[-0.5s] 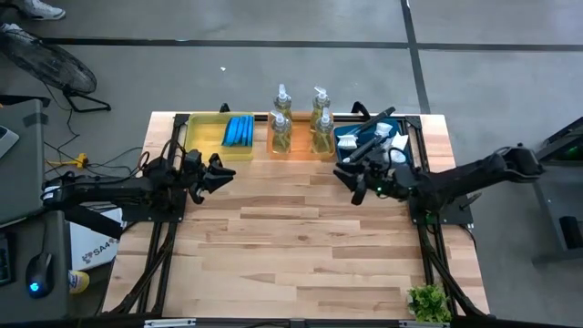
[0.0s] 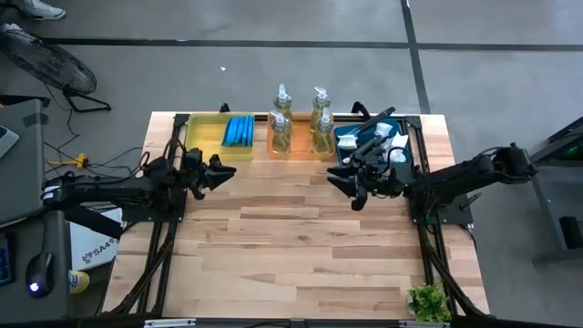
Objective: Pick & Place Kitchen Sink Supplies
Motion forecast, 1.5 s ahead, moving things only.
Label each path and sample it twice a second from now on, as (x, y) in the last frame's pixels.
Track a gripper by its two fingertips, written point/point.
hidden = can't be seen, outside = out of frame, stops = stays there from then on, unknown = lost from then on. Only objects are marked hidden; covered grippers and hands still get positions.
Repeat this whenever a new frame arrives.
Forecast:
robot's left gripper: (236, 171)/(235, 175) (240, 176)/(239, 180) (242, 185)/(242, 188) (236, 202)/(235, 205)
robot's right gripper: (326, 178)/(326, 171) (338, 177)/(337, 170) (341, 175)/(343, 168) (341, 176)/(343, 169)

